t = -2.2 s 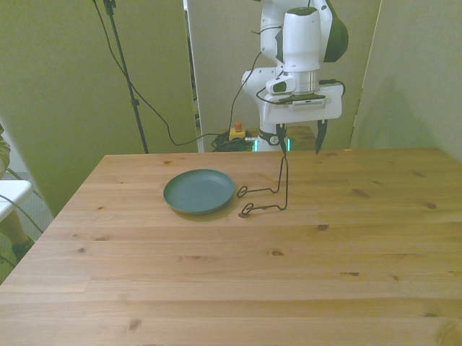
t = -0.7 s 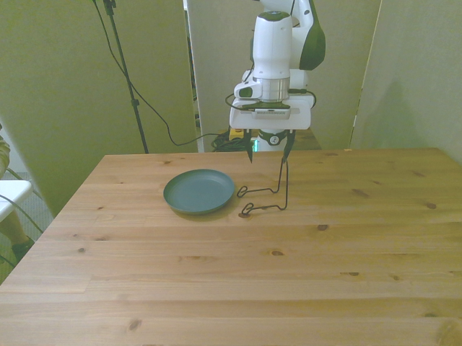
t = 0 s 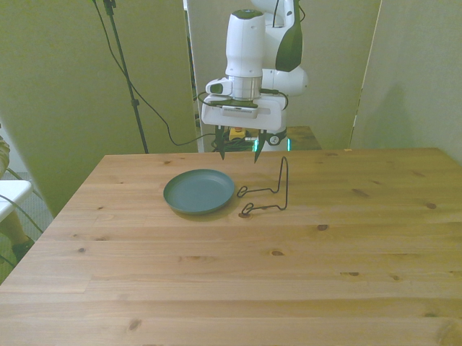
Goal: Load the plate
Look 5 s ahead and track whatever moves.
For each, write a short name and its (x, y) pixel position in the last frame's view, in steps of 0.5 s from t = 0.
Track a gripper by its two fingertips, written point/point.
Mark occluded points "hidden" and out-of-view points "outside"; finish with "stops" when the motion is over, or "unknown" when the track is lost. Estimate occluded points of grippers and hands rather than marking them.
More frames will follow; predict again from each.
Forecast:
teal round plate: (199, 192) (199, 192) (199, 192) (199, 192) (199, 192) (199, 192) (199, 192) (198, 192) (193, 191) (189, 189) (190, 186)
robot gripper: (223, 161)/(255, 164) (212, 168)/(243, 171) (207, 173)/(238, 177) (206, 178)/(237, 183) (209, 182)/(239, 189) (208, 186)/(238, 193) (208, 188)/(237, 197) (211, 189)/(233, 196) (216, 191)/(227, 194) (219, 192)/(222, 193) (220, 187)/(223, 187)

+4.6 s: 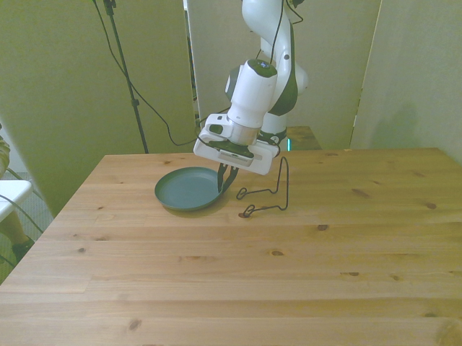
teal round plate: (189, 189) (190, 185) (198, 172) (208, 157) (222, 144) (238, 140) (250, 141) (258, 141) (263, 141) (266, 143) (269, 145)
robot gripper: (219, 192)/(222, 193) (220, 185)/(223, 186) (226, 164)/(229, 164) (235, 141)/(238, 141) (247, 124)/(251, 122) (262, 118)/(265, 115) (269, 116)/(272, 113) (273, 113)/(275, 110) stops

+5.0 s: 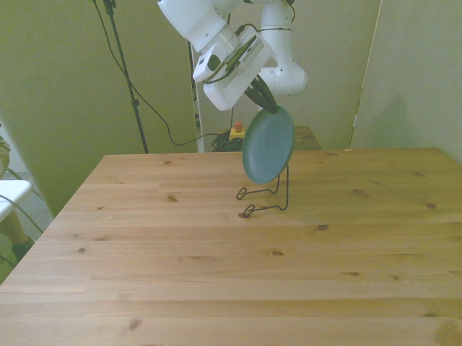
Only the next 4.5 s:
teal round plate: (269, 145) (270, 148) (270, 151) (266, 151) (268, 155) (268, 159) (265, 163) (262, 166) (261, 170) (268, 174)
robot gripper: (276, 113)/(278, 110) (276, 117)/(278, 114) (274, 119)/(276, 116) (269, 118)/(271, 115) (269, 122)/(272, 119) (269, 126)/(271, 123) (266, 129)/(268, 126) (263, 132)/(266, 129) (263, 136)/(266, 133) (260, 142)/(266, 131)

